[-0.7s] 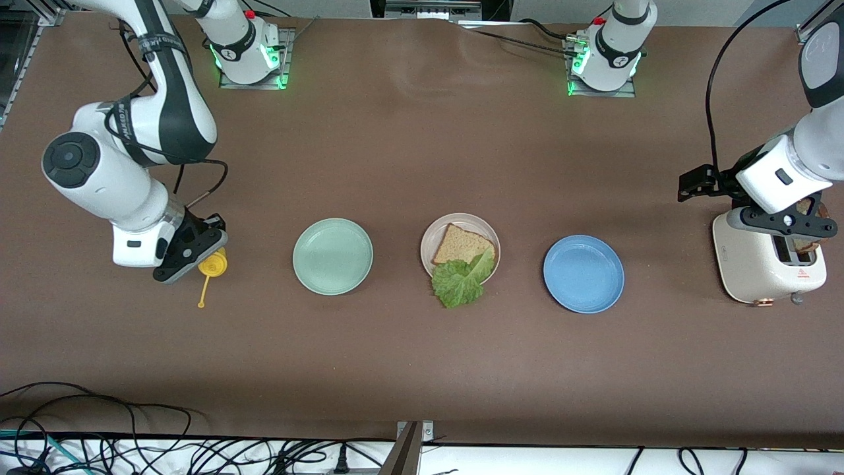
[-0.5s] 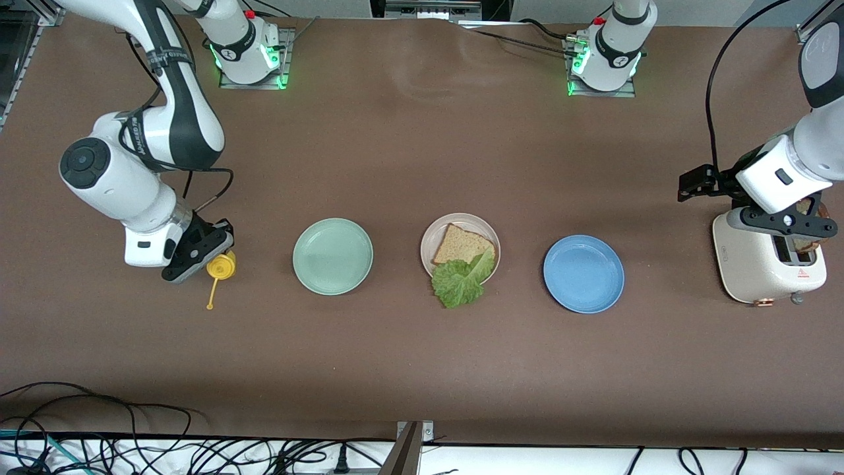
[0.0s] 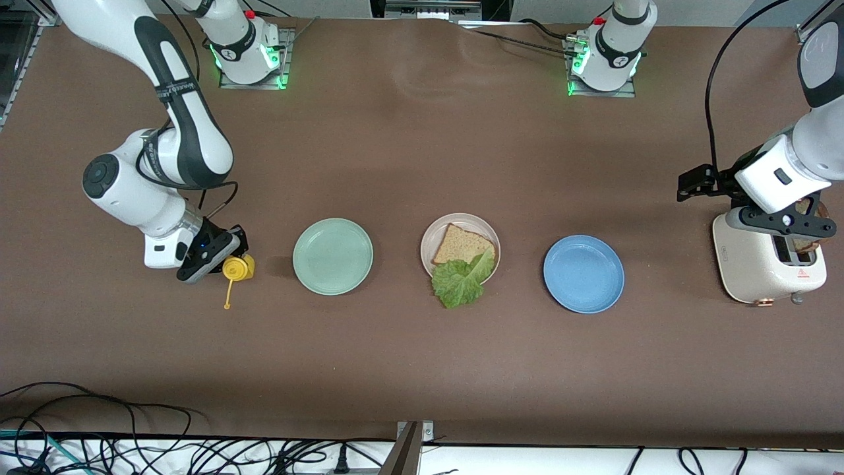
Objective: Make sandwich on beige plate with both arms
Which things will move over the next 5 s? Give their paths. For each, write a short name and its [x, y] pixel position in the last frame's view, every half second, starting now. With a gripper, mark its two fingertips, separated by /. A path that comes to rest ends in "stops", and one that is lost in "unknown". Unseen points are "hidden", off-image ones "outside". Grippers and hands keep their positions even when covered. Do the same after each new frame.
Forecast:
robot's left gripper: [680, 196]/[730, 204] [680, 196]/[729, 204] [678, 195]/[728, 204] [678, 195]/[728, 204] [679, 195]/[728, 204] [686, 196]/[735, 203] [692, 197]/[742, 203] [763, 206]/[811, 205] [807, 211]/outside [798, 213]/[835, 214] [802, 213]/[815, 213]
robot's right gripper: [238, 268]/[243, 264] [243, 269]/[247, 265] [245, 269]/[249, 265] [244, 272]/[256, 261] [234, 276]/[260, 251] [226, 267]/[253, 243] [201, 253]/[232, 232] [167, 210]/[208, 201] [135, 174]/[180, 170] [96, 153]/[144, 152] [99, 154]/[146, 153]

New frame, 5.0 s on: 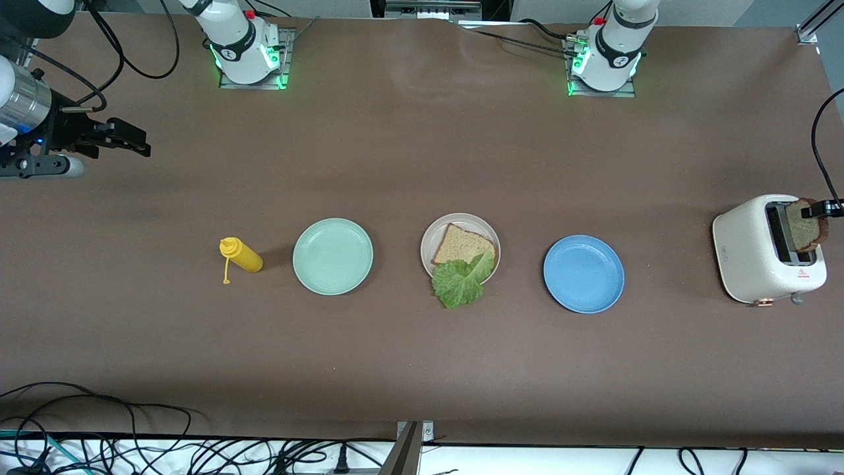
slice of bread: [807, 227] [796, 228] [784, 230] [731, 232] [590, 237] [468, 241] [451, 248] [454, 250] [459, 249] [464, 250] [466, 251]
robot's left gripper: [801, 213]/[815, 213] [816, 215]/[821, 215] [828, 205]/[832, 206] [755, 214]/[759, 215] [620, 213]/[623, 214] [477, 225]/[479, 226] [469, 236]/[471, 237] [466, 240]/[467, 241] [476, 237]/[478, 239] [486, 239]/[494, 248] [517, 236]/[537, 251]

